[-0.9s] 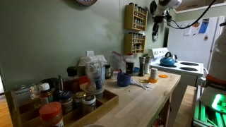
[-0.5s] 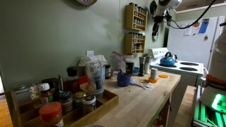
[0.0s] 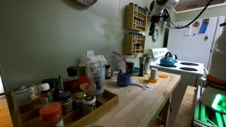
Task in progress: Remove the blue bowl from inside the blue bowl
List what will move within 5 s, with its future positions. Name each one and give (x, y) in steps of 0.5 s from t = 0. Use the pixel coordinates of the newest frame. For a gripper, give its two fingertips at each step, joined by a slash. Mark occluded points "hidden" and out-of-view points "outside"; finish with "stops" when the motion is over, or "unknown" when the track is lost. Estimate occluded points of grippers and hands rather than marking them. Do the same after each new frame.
gripper: (151, 35)/(150, 35) (139, 39)/(141, 40) (138, 40)/(140, 41) (137, 49)/(140, 50) (129, 59)/(133, 61) (123, 60)/(125, 62) (123, 64)/(123, 66) (123, 64)/(123, 66) (125, 65)/(125, 67) (126, 71)/(126, 73) (123, 73)/(123, 76)

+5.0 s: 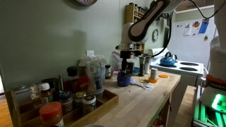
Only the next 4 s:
small blue bowl: (124, 78) (124, 78) (123, 77) (121, 72) (132, 66) (135, 67) (136, 69) (134, 73) (132, 77)
gripper: (123, 73)/(123, 76) (123, 76)/(123, 78) (122, 77)/(122, 77) (121, 72)/(121, 72) (131, 66)/(131, 66) (136, 65)/(136, 65) (135, 69)/(135, 69) (131, 72)/(131, 72) (130, 71)/(128, 73)

